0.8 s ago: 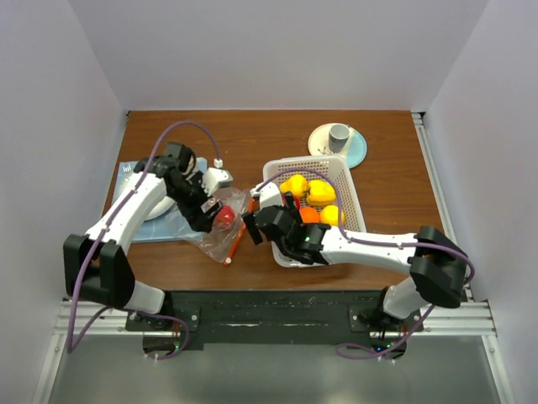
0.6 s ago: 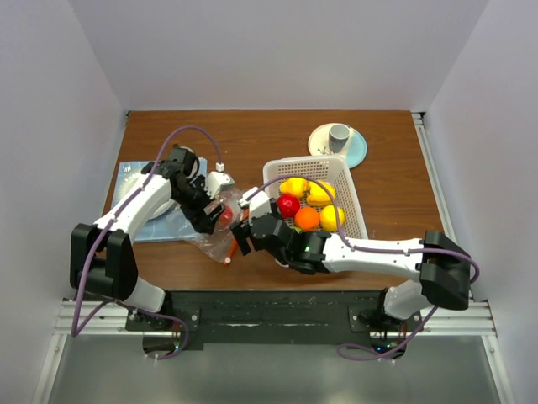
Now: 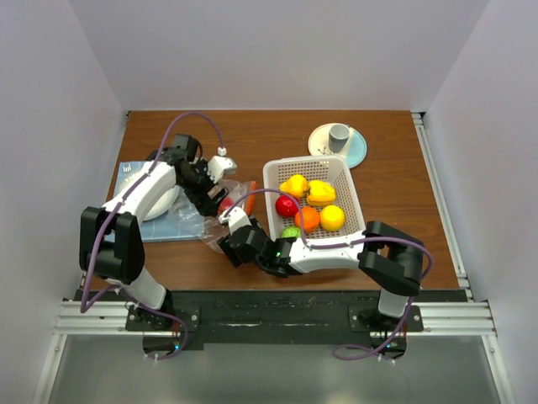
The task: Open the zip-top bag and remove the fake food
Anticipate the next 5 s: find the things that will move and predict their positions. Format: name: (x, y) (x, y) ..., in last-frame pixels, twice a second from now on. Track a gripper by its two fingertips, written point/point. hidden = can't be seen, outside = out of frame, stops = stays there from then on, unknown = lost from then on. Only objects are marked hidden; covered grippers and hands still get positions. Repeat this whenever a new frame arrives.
clear zip-top bag with orange zipper: (220, 214) (214, 216) (214, 215) (214, 215) (213, 215) (211, 213) (213, 215) (213, 215) (212, 220) (208, 231) (209, 232)
small red fake fruit: (224, 205) (224, 207) (219, 200) (217, 199) (216, 199) (215, 199) (221, 198) (222, 196) (224, 201) (222, 210) (224, 212)
white perforated basket: (314, 210) (321, 209) (324, 209) stops
yellow fake bell pepper: (320, 193) (325, 190) (328, 189) stops
dark red fake apple: (288, 205) (293, 205) (297, 205) stops
fake orange: (307, 218) (314, 217) (318, 216) (320, 216) stops
yellow fake lemon: (332, 217) (339, 214) (342, 213) stops
robot's left gripper: (203, 194)/(216, 214) (203, 177)/(220, 195) (196, 189)/(214, 206) (198, 185)/(216, 202) (192, 172)/(213, 188) (183, 180)/(206, 195) (189, 190)/(210, 206) (190, 190)/(211, 207) (197, 195)/(213, 216) (198, 162)/(217, 183) (197, 185)/(215, 204)
robot's right gripper: (230, 249)/(248, 235) (239, 229)/(257, 217) (244, 228)/(262, 216) (245, 227)/(264, 214) (248, 229)/(267, 217) (249, 229)/(267, 217) (244, 223)/(262, 211) (246, 220)/(264, 208) stops

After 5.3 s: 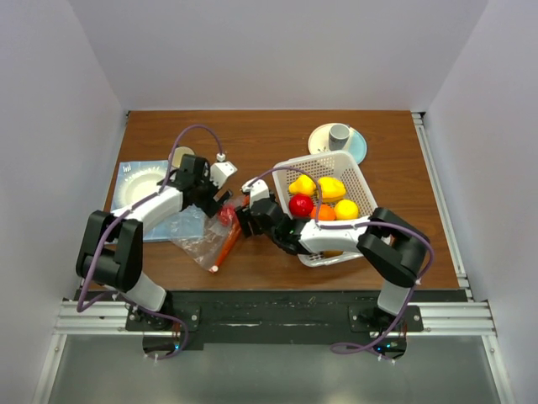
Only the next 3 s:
clear zip-top bag with orange zipper: (210, 233) (205, 237) (203, 242) (201, 246) (207, 243) (211, 239) (211, 238)
small red fake fruit: (226, 215) (227, 222) (230, 236) hidden (275, 204) hidden hidden
robot's left gripper: (199, 189)/(218, 208) (203, 194)/(221, 213) (205, 200)/(221, 220) (205, 204)/(220, 225) (203, 200)/(220, 219) (207, 172)/(227, 191) (208, 173)/(227, 192)
robot's right gripper: (241, 221)/(261, 210) (225, 246)/(241, 232) (222, 238)/(244, 219) (221, 239)/(239, 223) (241, 232)/(259, 219) (308, 194)/(339, 190) (310, 193)/(342, 188)

